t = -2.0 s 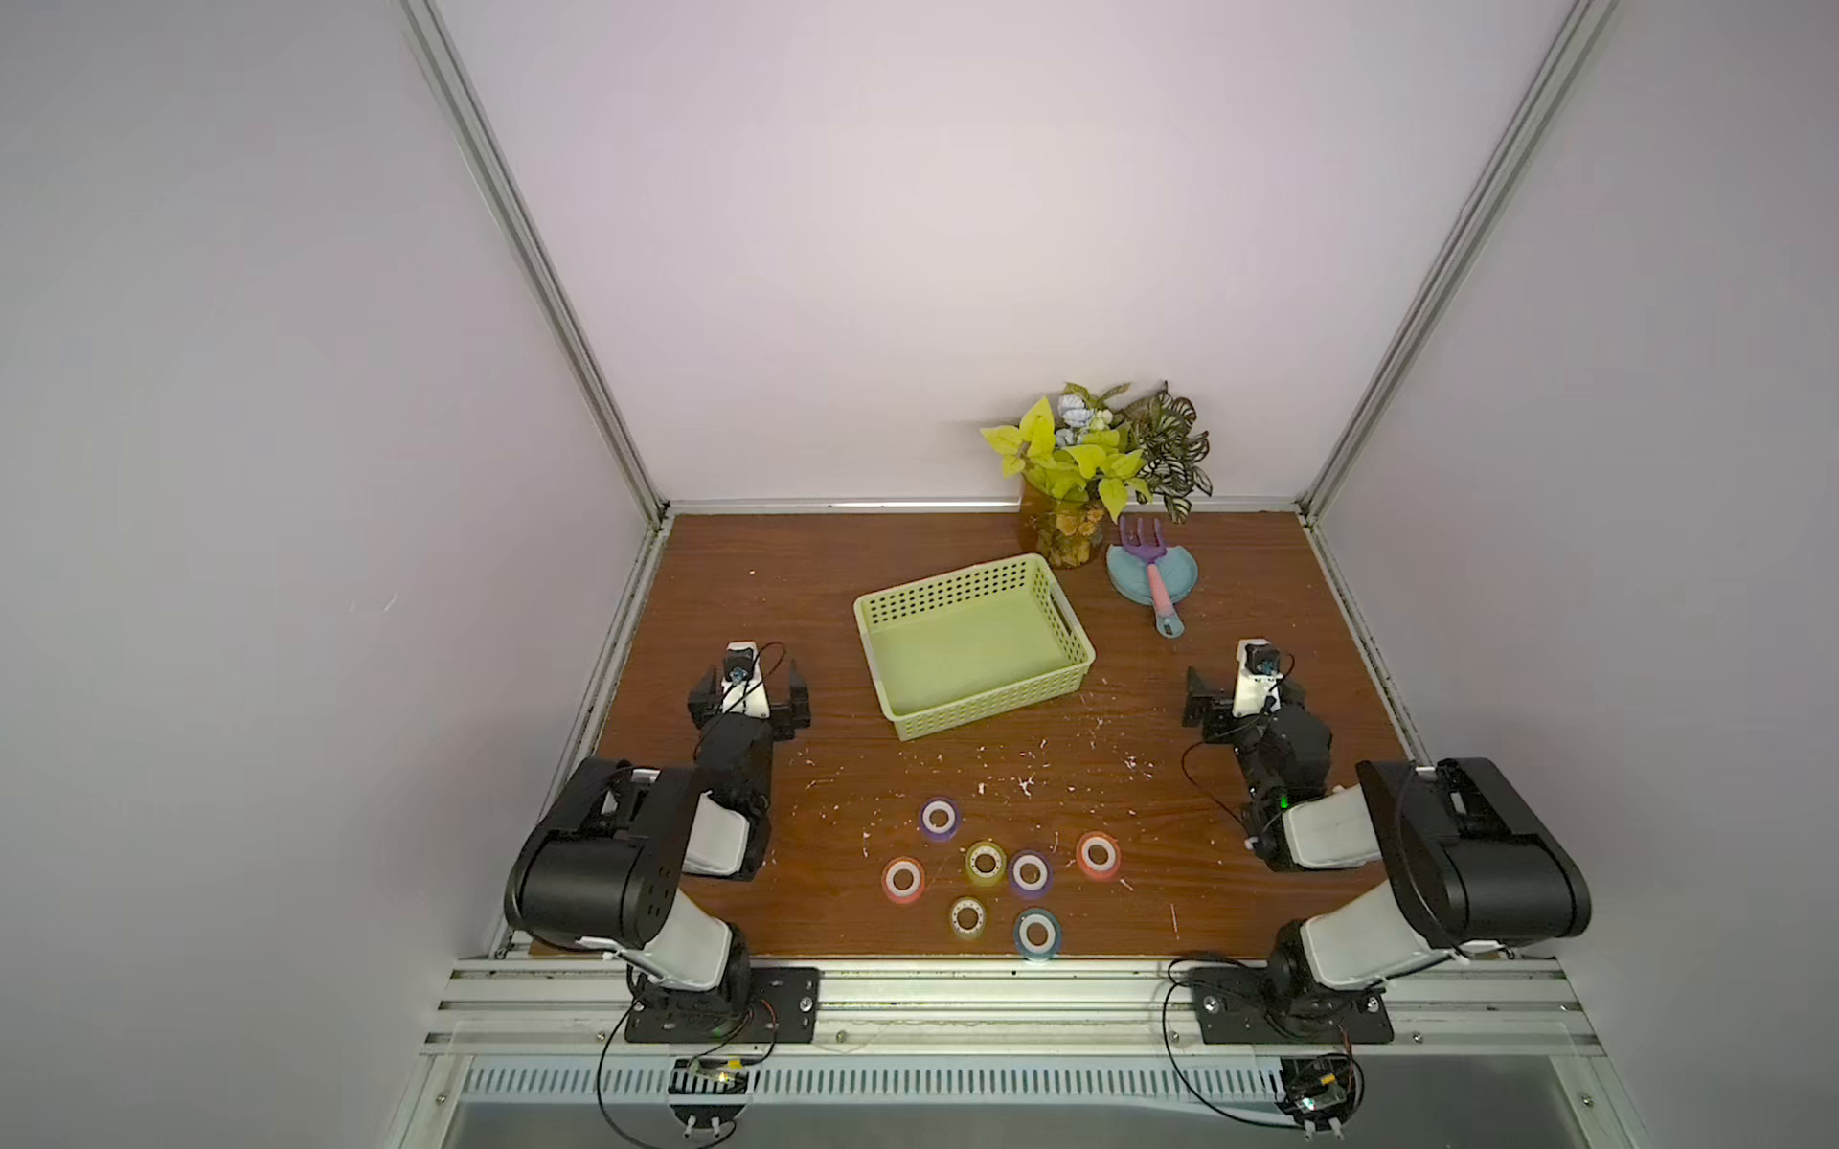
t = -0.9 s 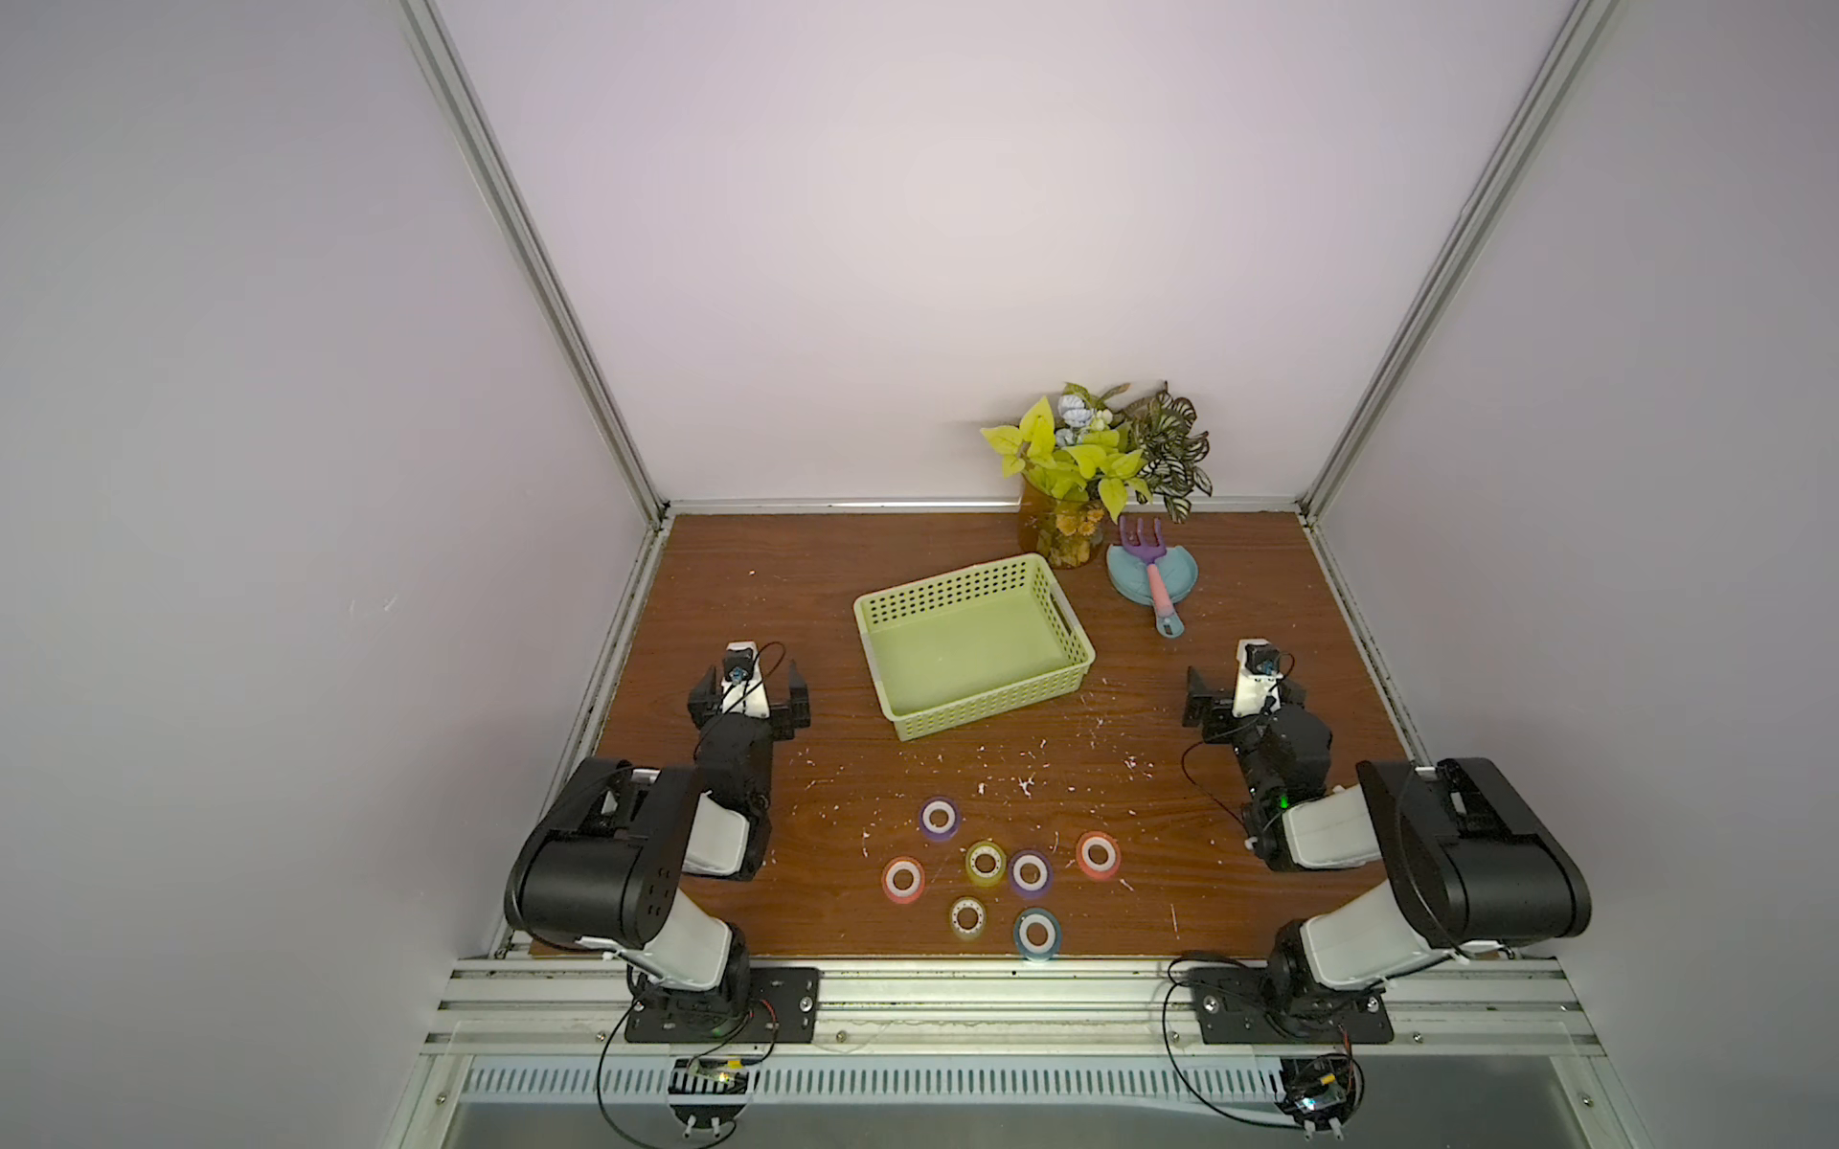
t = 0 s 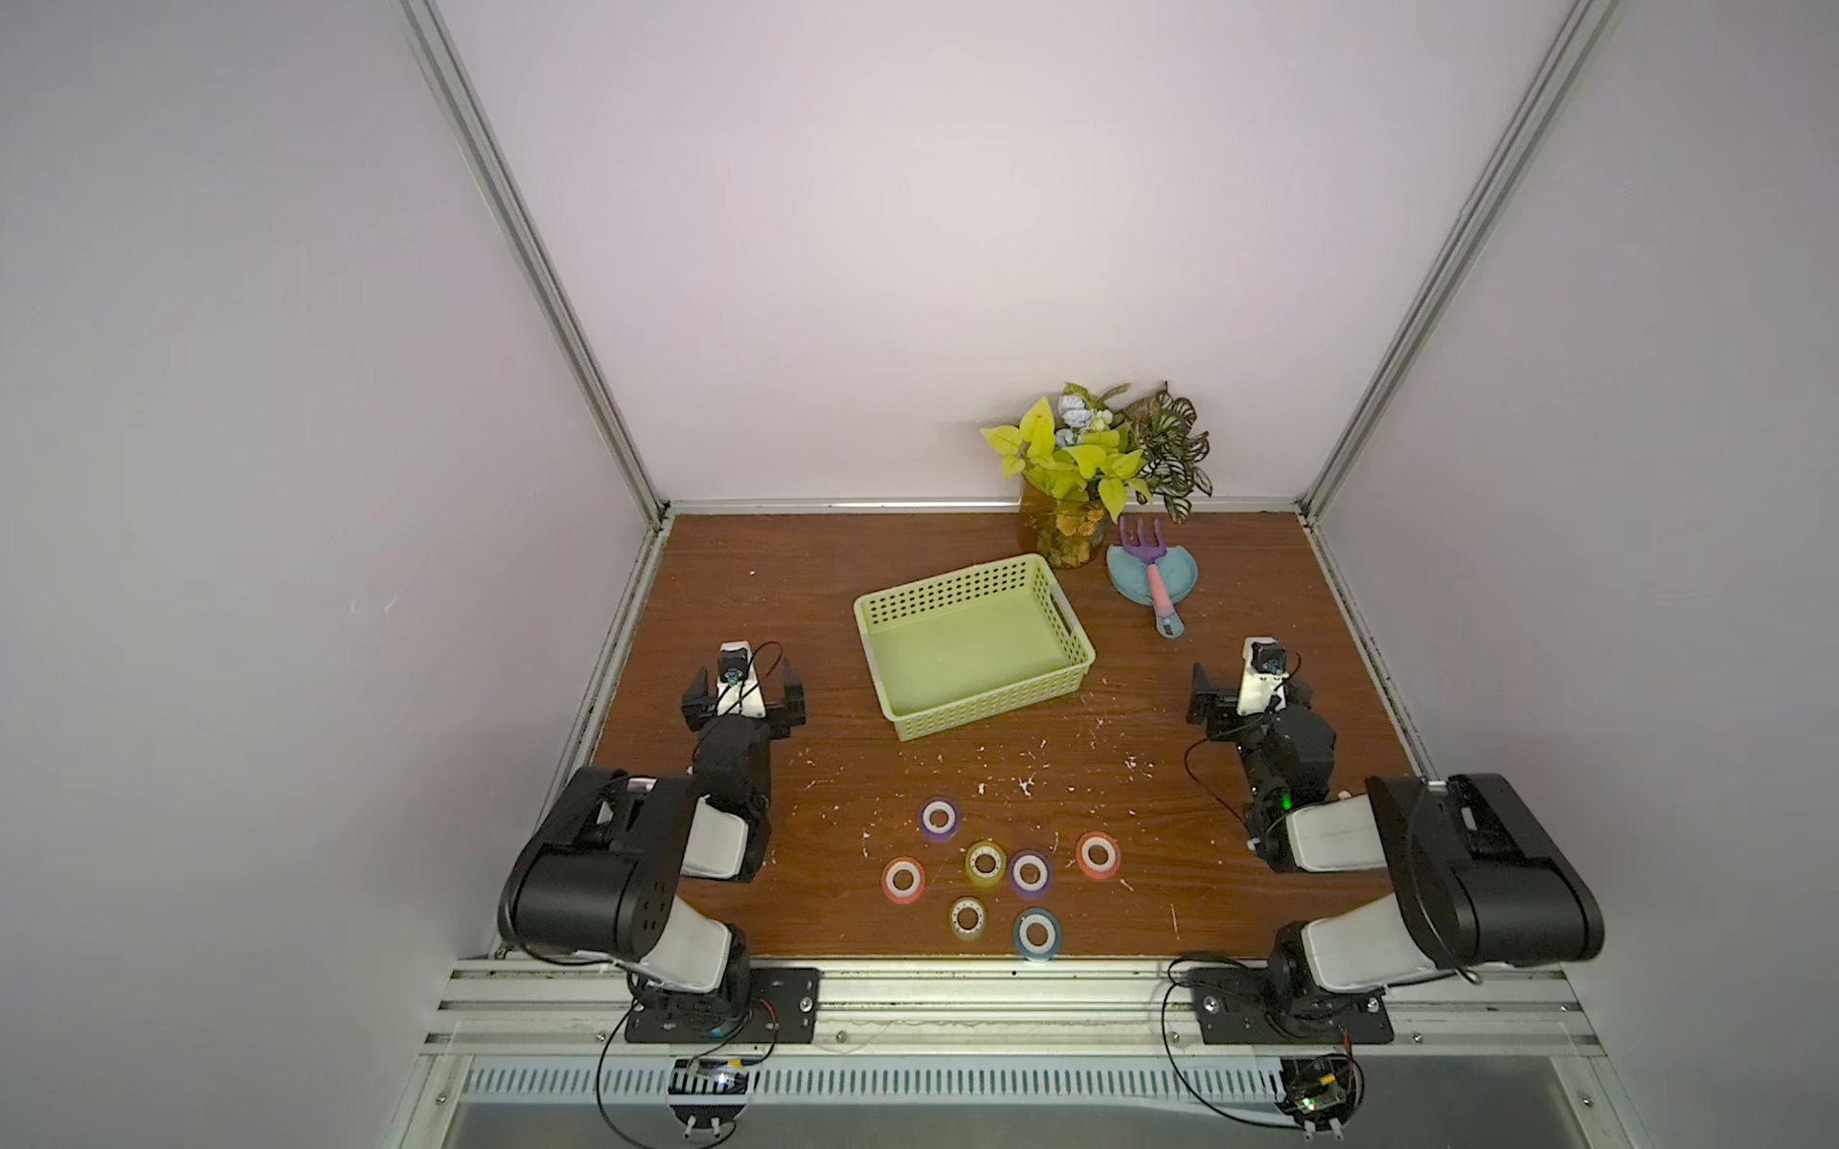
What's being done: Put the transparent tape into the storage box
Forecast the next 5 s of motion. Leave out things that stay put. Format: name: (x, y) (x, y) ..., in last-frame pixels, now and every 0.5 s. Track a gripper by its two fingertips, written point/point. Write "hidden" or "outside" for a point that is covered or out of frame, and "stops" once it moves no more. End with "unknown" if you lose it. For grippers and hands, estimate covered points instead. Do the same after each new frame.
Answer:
robot's left gripper: (712, 667)/(786, 661) (660, 659)/(742, 634) (702, 641)/(776, 619) (773, 640)/(837, 625) (827, 668)/(883, 656) (848, 661)/(902, 651) (876, 656)/(929, 652) (885, 663)/(939, 659) (852, 668)/(912, 660) (819, 706)/(883, 706) (812, 697)/(878, 700)
robot's right gripper: (1195, 665)/(1267, 665) (1242, 620)/(1319, 633) (1186, 638)/(1249, 646) (1102, 673)/(1161, 668) (1076, 663)/(1134, 660) (1043, 645)/(1092, 644) (1038, 659)/(1083, 657) (1049, 689)/(1099, 684) (1091, 749)/(1154, 742) (1074, 835)/(1141, 821) (1072, 867)/(1135, 848)

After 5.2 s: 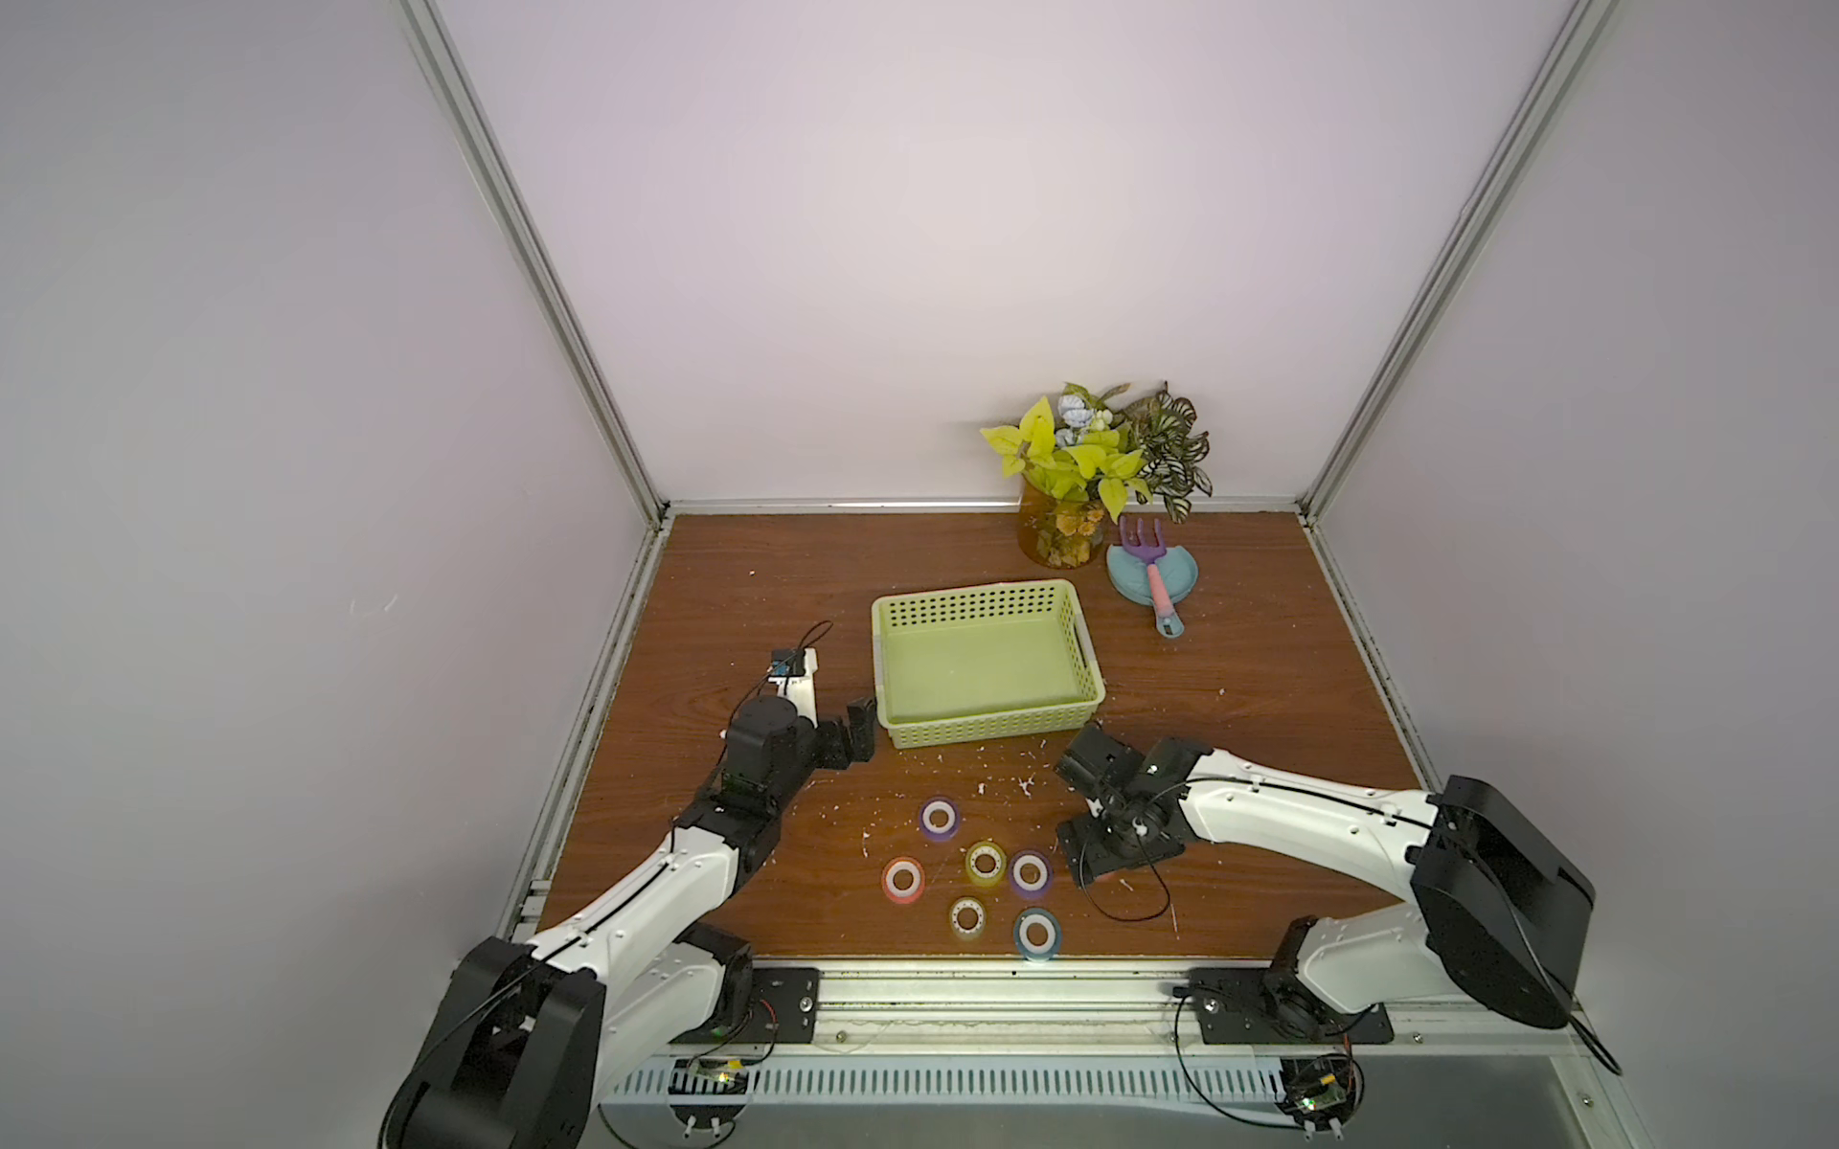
red tape roll: (1098, 856) (1100, 862) (1102, 859) (1103, 852) (1102, 816) (1081, 716) (1045, 655) (1041, 670) (1043, 685) (1043, 688) hidden
robot's right gripper: (1074, 864)/(1135, 844) (1074, 862)/(1128, 843) (1080, 856)/(1123, 843) (1083, 855)/(1122, 843) (1080, 822)/(1120, 811) (1063, 709)/(1103, 700) (1020, 639)/(1057, 628) (1025, 671)/(1060, 660) (1028, 687)/(1062, 675) (1022, 686)/(1067, 670) (984, 679)/(1039, 649)

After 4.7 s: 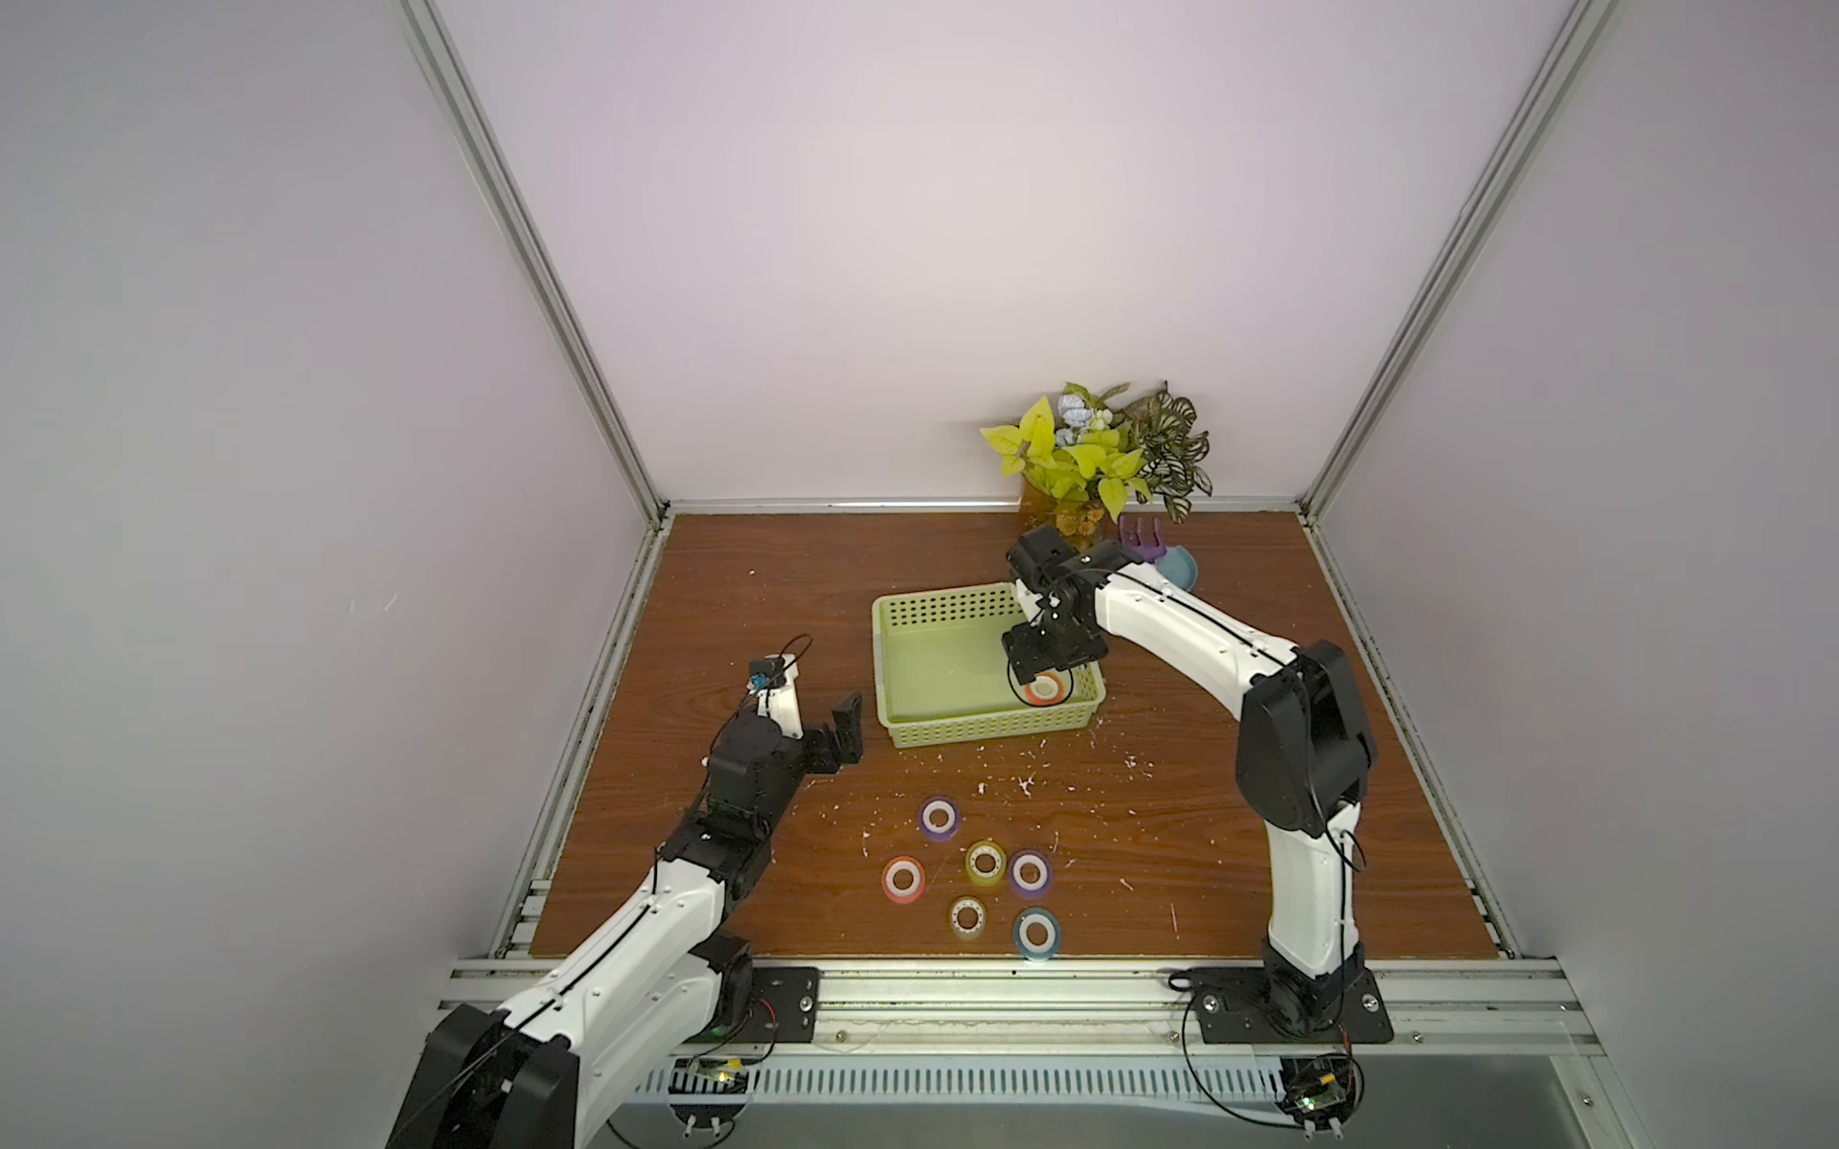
robot's left gripper: (792, 696)/(860, 697) (764, 699)/(832, 691) (731, 707)/(801, 688) (716, 718)/(786, 693) stops
robot's right gripper: (1018, 671)/(1067, 654) (952, 759)/(1002, 716) (900, 875)/(946, 819) (889, 909)/(931, 855) (885, 901)/(926, 851) (882, 900)/(920, 856) (882, 897)/(915, 857) (891, 895)/(921, 858) (889, 888)/(918, 853) (908, 819)/(939, 789) (966, 711)/(1000, 689)

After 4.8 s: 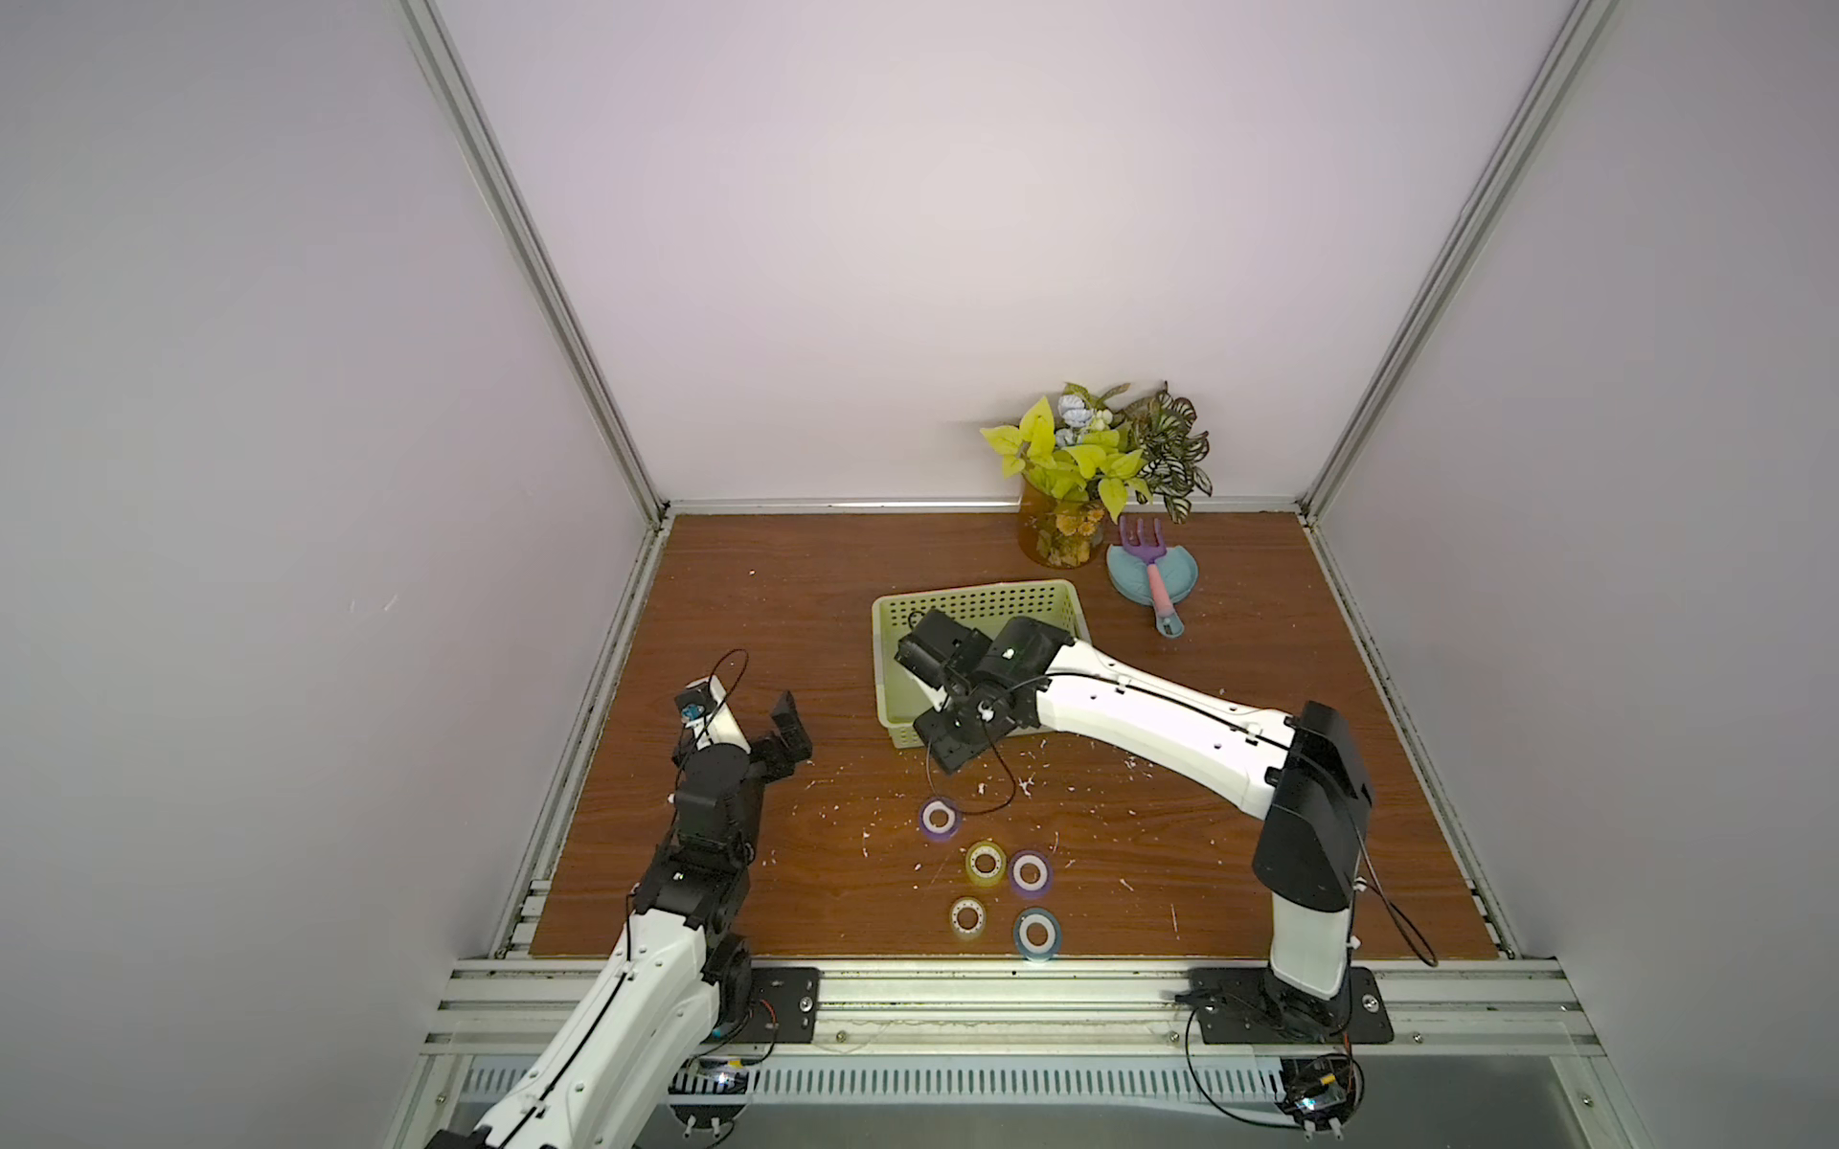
robot's left gripper: (716, 718)/(786, 694) (716, 718)/(786, 694) (716, 718)/(787, 694) (717, 718)/(787, 694) (717, 718)/(787, 694) (726, 711)/(796, 692) (766, 690)/(835, 680) (855, 726)/(924, 734) (890, 773)/(958, 791) (905, 796)/(968, 817) (914, 807)/(968, 829)
robot's right gripper: (937, 745)/(971, 721) (999, 671)/(1034, 654) (997, 676)/(1029, 661) (988, 681)/(1020, 667) (987, 688)/(1023, 672) (994, 663)/(1041, 645) (1093, 672)/(1159, 662) (1163, 717)/(1231, 715) (1147, 752)/(1213, 753) stops

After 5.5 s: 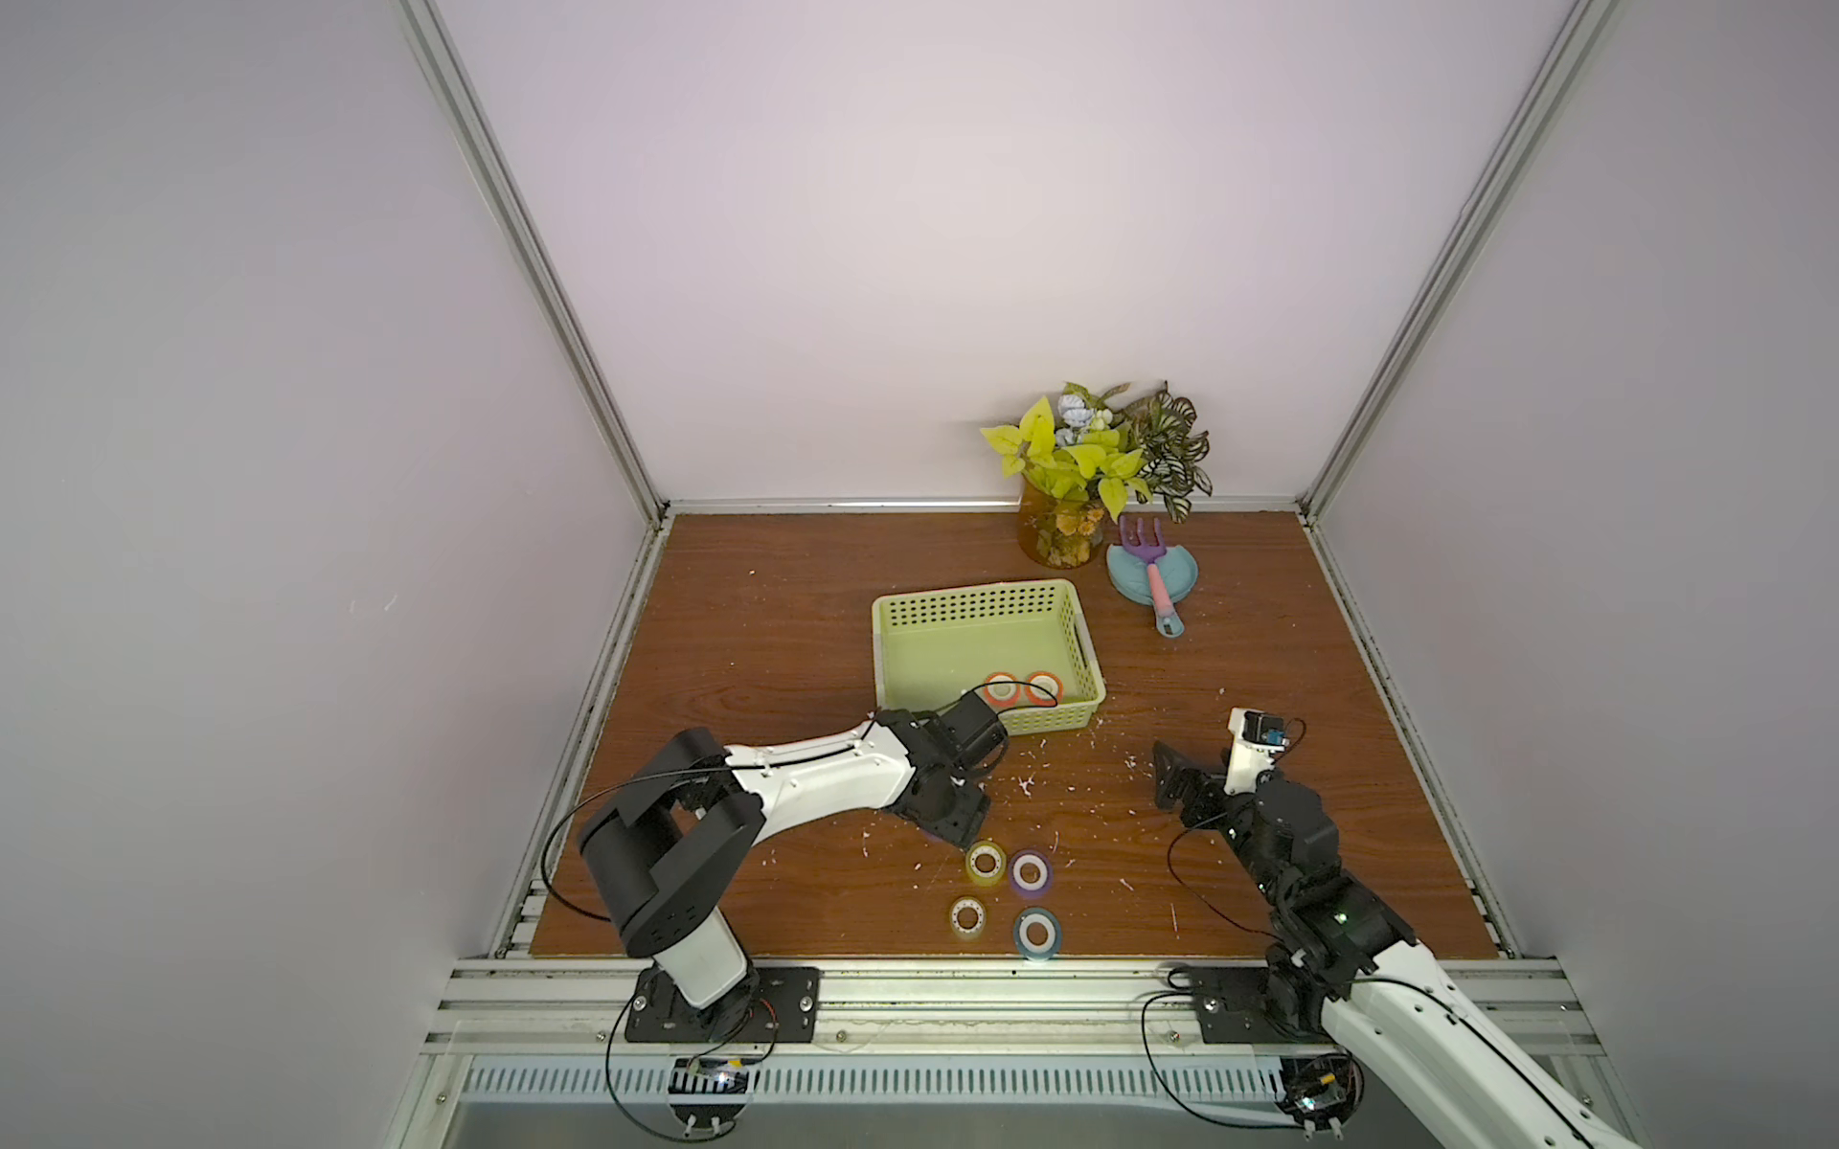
dark blue tape roll: hidden hidden hidden (942, 819) (954, 787) hidden (946, 683) (951, 691) stops
robot's left gripper: (923, 807)/(972, 833) (928, 810)/(969, 835) (931, 813)/(963, 834) (932, 810)/(964, 831) (944, 757)/(979, 778) (943, 670)/(980, 689) (929, 675)/(963, 692) (941, 679)/(973, 696) (944, 683)/(982, 703) (939, 659)/(991, 683) (934, 648)/(1000, 682)

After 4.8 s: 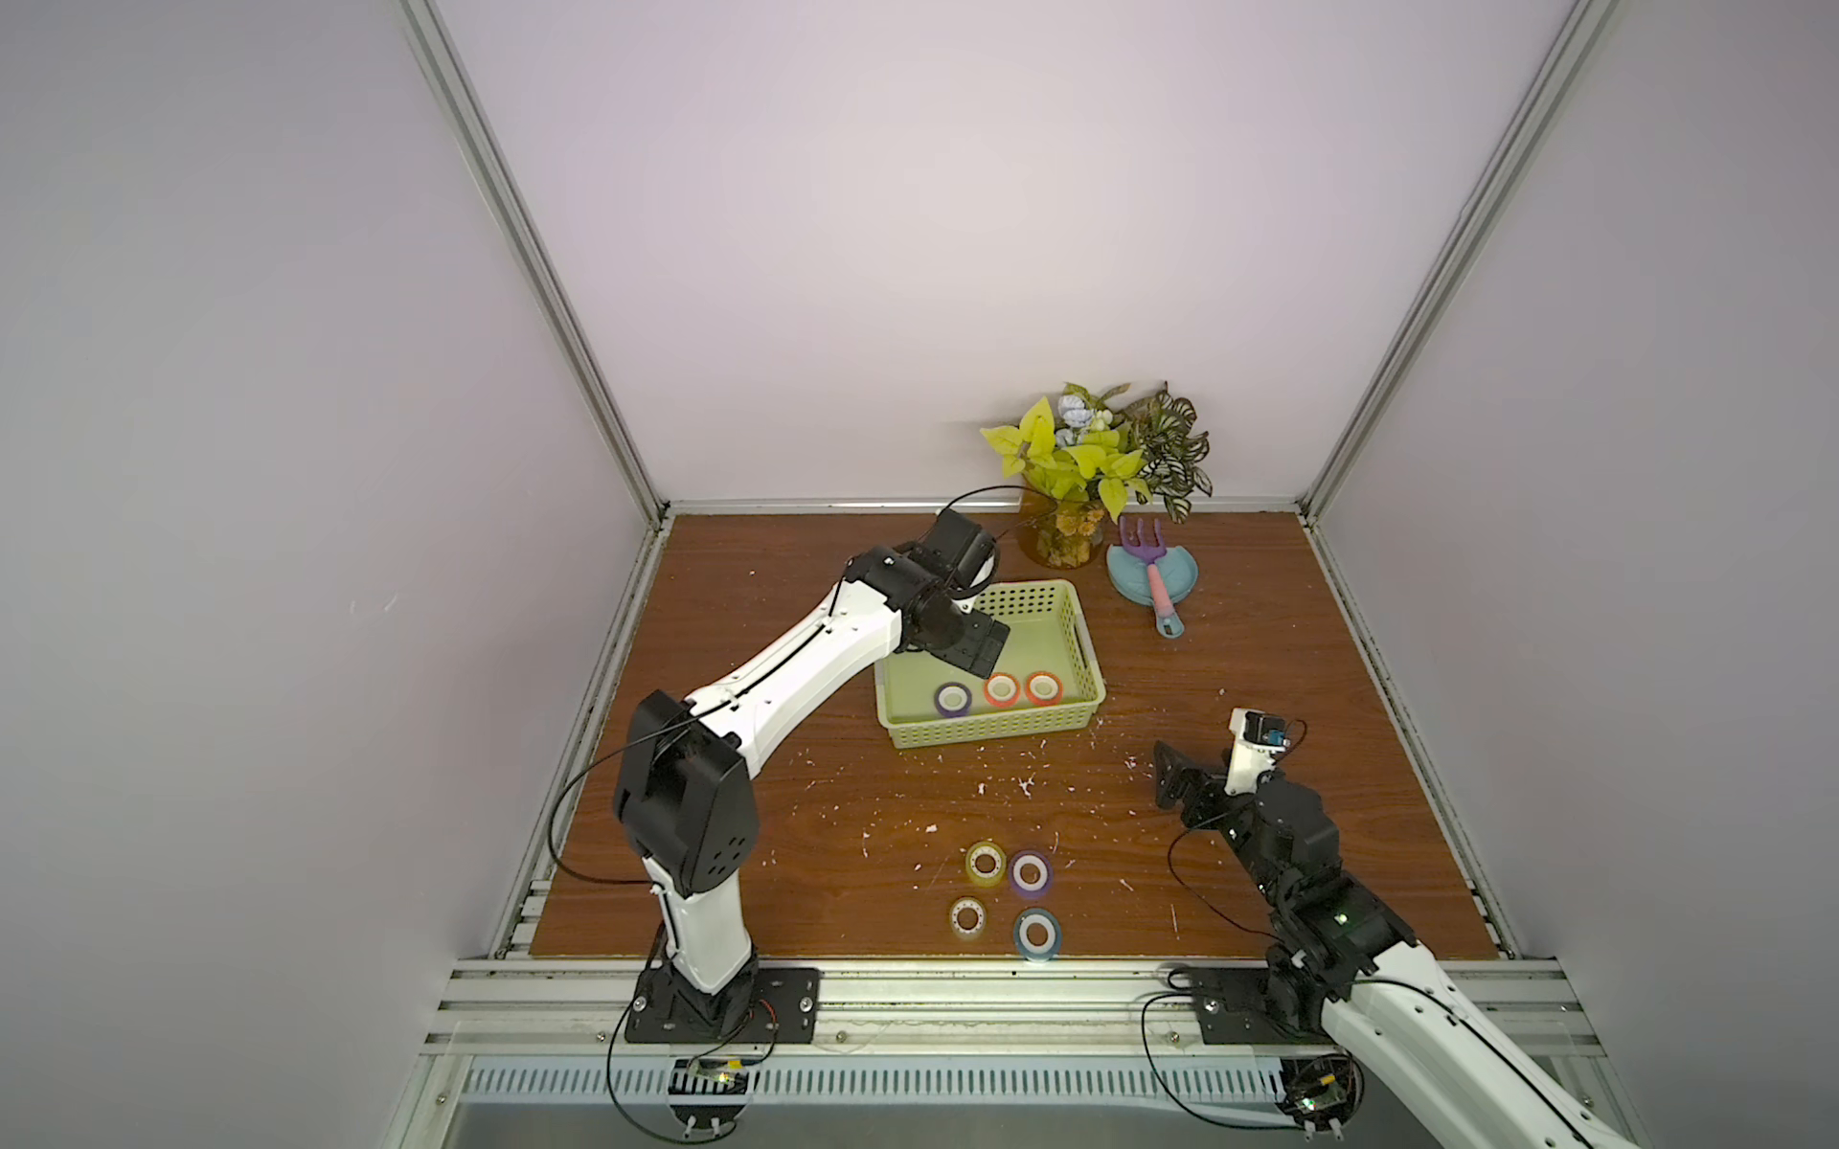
robot's left gripper: (928, 627)/(994, 656) (971, 698)/(1034, 744) (995, 769)/(1053, 817) (1018, 822)/(1068, 867) (1017, 849)/(1061, 890) (1018, 859)/(1060, 897) (1019, 861)/(1057, 895) (1019, 862)/(1057, 897) (1020, 868)/(1055, 903) (1021, 869)/(1053, 901) (1017, 847)/(1050, 876)

